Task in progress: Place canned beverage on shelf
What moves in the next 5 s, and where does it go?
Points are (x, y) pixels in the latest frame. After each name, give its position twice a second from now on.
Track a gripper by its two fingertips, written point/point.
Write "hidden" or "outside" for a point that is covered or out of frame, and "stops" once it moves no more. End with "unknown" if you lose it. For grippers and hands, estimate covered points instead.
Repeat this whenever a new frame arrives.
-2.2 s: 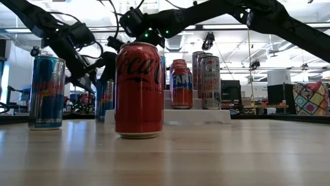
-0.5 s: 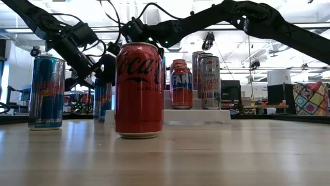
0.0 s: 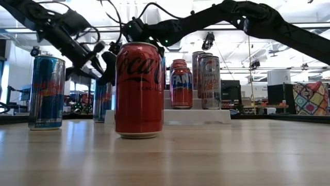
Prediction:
blue and silver Red Bull can: (102, 101) (105, 71) (120, 41) (126, 31) (131, 34) (133, 36) (134, 36) (135, 37) (138, 37) (151, 54) (157, 69)
robot's left gripper: (101, 80)/(105, 77) (92, 56)/(98, 48) (100, 24)/(101, 12) (114, 31)/(118, 20) (131, 34)/(137, 24) (132, 37)/(136, 31) (135, 39)/(138, 32) (137, 40)/(141, 31) (139, 38)/(142, 32) (154, 55)/(158, 52) (159, 68)/(163, 65)
robot's right gripper: (100, 79)/(106, 81) (104, 50)/(111, 56) (122, 22)/(128, 30) (128, 15)/(134, 23) (127, 14)/(134, 22) (131, 17)/(138, 24) (131, 19)/(139, 25) (130, 17)/(138, 24) (131, 15)/(140, 24) outside/(161, 0) outside/(174, 6)

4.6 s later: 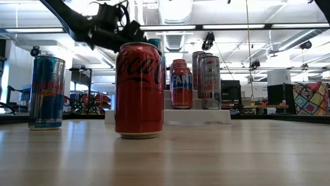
blue and silver Red Bull can: (154, 58) (157, 72) (158, 74) (158, 77) stops
robot's left gripper: (156, 57)/(160, 54) (159, 69)/(163, 67) (159, 75)/(164, 72) (154, 67)/(159, 63) (138, 58)/(144, 52) (113, 58)/(121, 48) (96, 53)/(105, 39) (76, 59)/(84, 44) (61, 61)/(62, 47) (62, 73)/(66, 61) (62, 59)/(65, 47)
robot's right gripper: outside outside/(174, 7) (168, 4)/(177, 13) (169, 7)/(178, 15) (165, 14)/(173, 24) outside/(159, 15) outside/(149, 15) outside/(146, 7) outside/(151, 10) outside/(153, 15) outside/(153, 17)

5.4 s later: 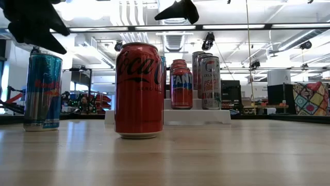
blue and silver Red Bull can: (43, 92) (42, 93) (42, 94) (68, 80) (115, 64) hidden (156, 85) stops
robot's left gripper: (66, 52)/(68, 35) (50, 70)/(58, 64) (49, 74)/(58, 68) (66, 63)/(73, 60) (122, 48)/(125, 43) (146, 60)/(148, 56) (157, 68)/(160, 66) (158, 74)/(162, 71) (150, 66)/(156, 62) (131, 55)/(136, 48) (119, 59)/(125, 51)
robot's right gripper: outside/(153, 17) outside/(152, 17) outside/(152, 19) outside outside/(181, 2) outside/(197, 8) outside/(202, 7) outside/(206, 11) outside/(206, 10) outside/(206, 10) outside/(202, 12)

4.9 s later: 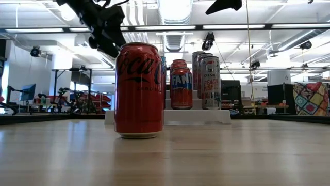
robot's left gripper: (121, 58)/(127, 51) (119, 62)/(127, 53) (118, 67)/(125, 59) (107, 72)/(116, 67) (97, 78)/(106, 74) (96, 80)/(104, 75) (107, 71)/(114, 64) (130, 55)/(131, 38) (118, 64)/(119, 50) (120, 35)/(111, 4) (138, 54)/(136, 27)
robot's right gripper: outside/(204, 12) outside/(195, 12) (185, 0)/(193, 14) (180, 5)/(188, 20) (176, 4)/(182, 22) outside/(179, 17) (168, 7)/(176, 25) (157, 10)/(167, 30) (170, 16)/(184, 36) (164, 17)/(181, 41) outside/(192, 23)

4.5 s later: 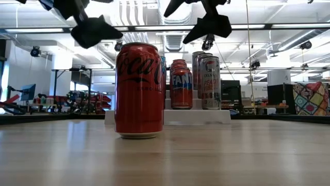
red Coca-Cola Zero can: (139, 90) (138, 91) (138, 91) (137, 91) (137, 91) (136, 91) (131, 76) (118, 55) (127, 65) (135, 68) (139, 71)
robot's left gripper: (120, 35)/(111, 4) (138, 54)/(136, 27) (144, 55)/(142, 36) (144, 51)/(142, 37) (141, 62)/(140, 45) (148, 83)/(148, 72) (145, 72)/(146, 61) (125, 53)/(128, 45) (130, 62)/(135, 57) (139, 65)/(144, 61) (142, 67)/(145, 63)
robot's right gripper: (164, 17)/(181, 41) outside/(192, 23) outside/(198, 15) outside/(197, 17) outside/(199, 19) outside/(200, 19) outside/(201, 14) outside/(202, 2) outside/(215, 12) (202, 9)/(214, 24) (201, 15)/(214, 28)

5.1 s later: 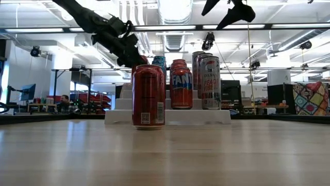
red Coca-Cola Zero can: (148, 97) (148, 97) (148, 97) (148, 97) (148, 97) (148, 97) (148, 97) (148, 97) (147, 97) (127, 93) (111, 93)
robot's left gripper: (142, 68)/(145, 64) (141, 74)/(146, 69) (132, 55)/(137, 49) (110, 35)/(115, 21) (119, 39)/(121, 20) (117, 50)/(119, 35) (125, 51)/(115, 36) (115, 41)/(104, 26) (104, 41)/(93, 28) (103, 42)/(93, 29) (95, 39)/(82, 22)
robot's right gripper: (201, 15)/(214, 28) (200, 15)/(213, 28) (200, 17)/(213, 29) (194, 15)/(206, 27) (189, 13)/(199, 28) (164, 0)/(176, 24) (139, 49)/(161, 64) (133, 65)/(162, 78) (127, 75)/(152, 85) (107, 49)/(123, 66) (92, 61)/(102, 77)

